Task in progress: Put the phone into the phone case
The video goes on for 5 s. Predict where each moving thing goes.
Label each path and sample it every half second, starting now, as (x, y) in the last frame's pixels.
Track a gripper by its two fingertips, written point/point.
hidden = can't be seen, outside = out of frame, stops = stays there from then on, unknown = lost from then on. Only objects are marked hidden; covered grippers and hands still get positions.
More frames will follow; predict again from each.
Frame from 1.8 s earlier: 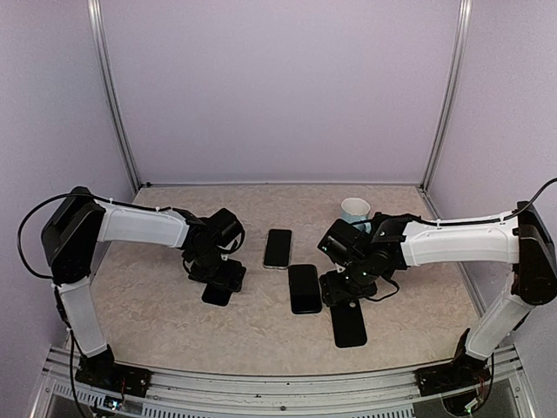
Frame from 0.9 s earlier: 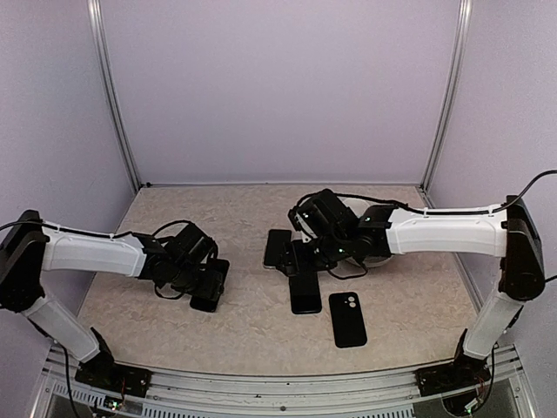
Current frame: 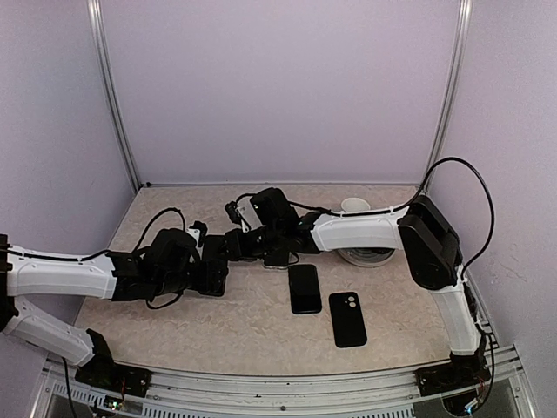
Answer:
black phone: (213, 266) (232, 268) (323, 234) (329, 251) (322, 254) (319, 246) (319, 243) (319, 241) (318, 239) (319, 243) (334, 266)
robot's left gripper: (203, 267)/(225, 270) (212, 261)/(238, 267) (243, 223)/(265, 234) (272, 231)/(291, 248) (310, 264)/(323, 284) (302, 234)/(308, 253) (310, 245)/(313, 261) (310, 254)/(311, 256) (310, 254)/(311, 256) (312, 258)/(312, 260) (302, 260)/(315, 282)
robot's right gripper: (213, 254)/(223, 255) (232, 258)/(234, 258) (323, 225)/(325, 224) (332, 248)/(332, 246) (322, 249)/(321, 246) (321, 241)/(320, 238) (320, 237)/(319, 234) (320, 235)/(319, 232) (321, 255)/(320, 249) (322, 249)/(321, 246) (332, 262)/(333, 261)

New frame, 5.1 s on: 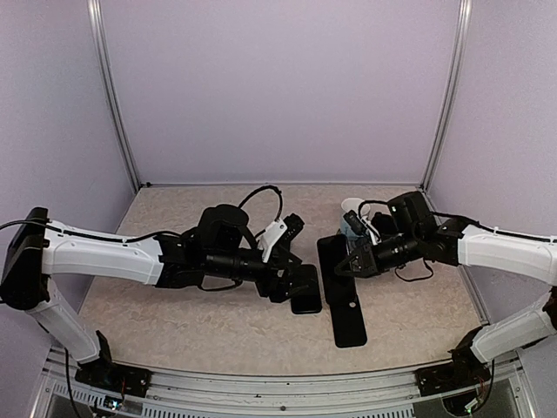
black phone: (336, 269) (352, 306) (346, 307) (346, 312) (344, 313) (341, 314) (340, 314) stops
robot's left gripper: (301, 263)/(314, 285) (306, 305)/(318, 326) (312, 324)/(321, 342) (317, 324)/(326, 341) (320, 322)/(329, 339) (317, 316)/(326, 332) stops
robot's right gripper: (336, 271)/(337, 271) (352, 308)/(353, 308) (345, 308)/(346, 308) (346, 312)/(347, 312) (342, 315)/(346, 315) (348, 315)/(350, 315) (347, 315)/(350, 315) (354, 308)/(364, 307) (359, 320)/(359, 320) (355, 324)/(355, 324) (355, 324)/(356, 324)

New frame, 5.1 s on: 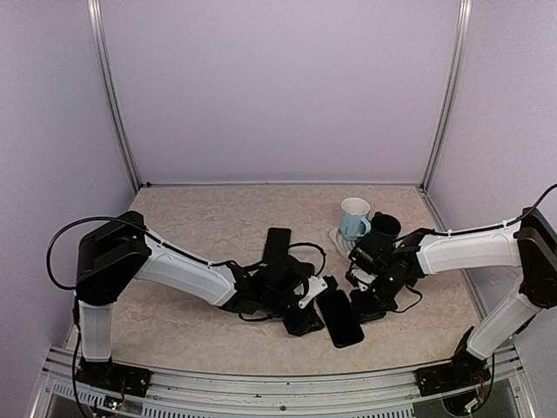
black phone: (339, 319) (339, 319) (340, 319) (341, 320) (341, 322) (341, 322) (340, 320) (344, 314) (342, 309) (341, 308) (335, 300)
black phone case with camera cutout: (339, 320) (339, 320) (340, 320) (341, 321) (341, 322) (341, 322) (340, 320) (344, 314) (342, 309) (341, 308) (335, 300)
black phone with dark rim: (299, 286) (295, 282) (294, 281) (292, 279) stops
robot's left gripper: (313, 312)/(322, 326) (311, 284)/(319, 290) (314, 293)/(318, 297) (311, 298)/(315, 301) (291, 271)/(301, 279) (281, 256)/(296, 265) (280, 259)/(299, 270) (304, 286)/(321, 291) (318, 294)/(327, 294) (324, 294)/(326, 294) (320, 287)/(321, 289)
robot's right gripper: (354, 323)/(356, 322) (341, 296)/(348, 295) (343, 298)/(345, 298) (336, 309)/(354, 305) (326, 324)/(360, 315) (328, 330)/(354, 321) (326, 329)/(352, 318) (333, 322)/(356, 310) (331, 318)/(353, 305) (330, 317)/(353, 303) (331, 295)/(347, 278)

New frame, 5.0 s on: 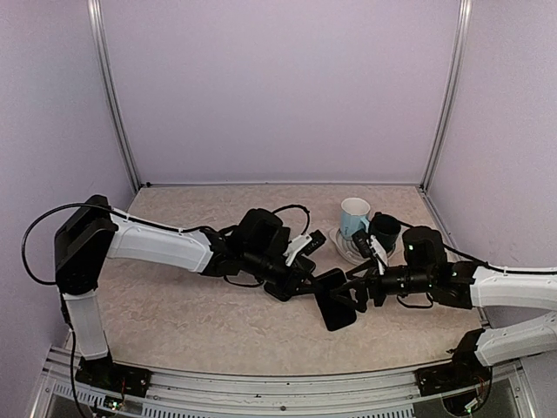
black phone: (334, 300) (329, 304) (329, 304) (329, 305) (329, 305) (328, 305) (328, 304) (329, 308) (330, 312) (336, 319) (337, 320)
black phone case with camera cutout: (334, 300) (329, 304) (329, 304) (329, 305) (329, 305) (328, 305) (328, 304) (329, 308) (330, 312) (336, 319) (337, 320)
black phone with dark rim: (290, 277) (290, 277) (290, 277) (290, 277) (290, 277) (290, 277) (290, 277) (290, 277) (290, 277) (294, 278) (303, 280)
robot's left gripper: (318, 287)/(319, 289) (315, 294)/(316, 298) (315, 294)/(316, 298) (314, 294)/(315, 297) (313, 294)/(313, 297) (313, 292)/(314, 295) (313, 292)/(314, 295) (283, 244)/(301, 263) (253, 260)/(262, 264) (268, 281)/(273, 285) (277, 286)/(283, 291)
robot's right gripper: (331, 294)/(346, 276) (329, 289)/(332, 271) (330, 295)/(331, 284) (330, 292)/(331, 289) (333, 305)/(338, 286) (337, 303)/(338, 300) (334, 302)/(335, 299) (334, 295)/(335, 294) (338, 306)/(340, 307) (345, 310)/(353, 312) (362, 288)/(376, 289)

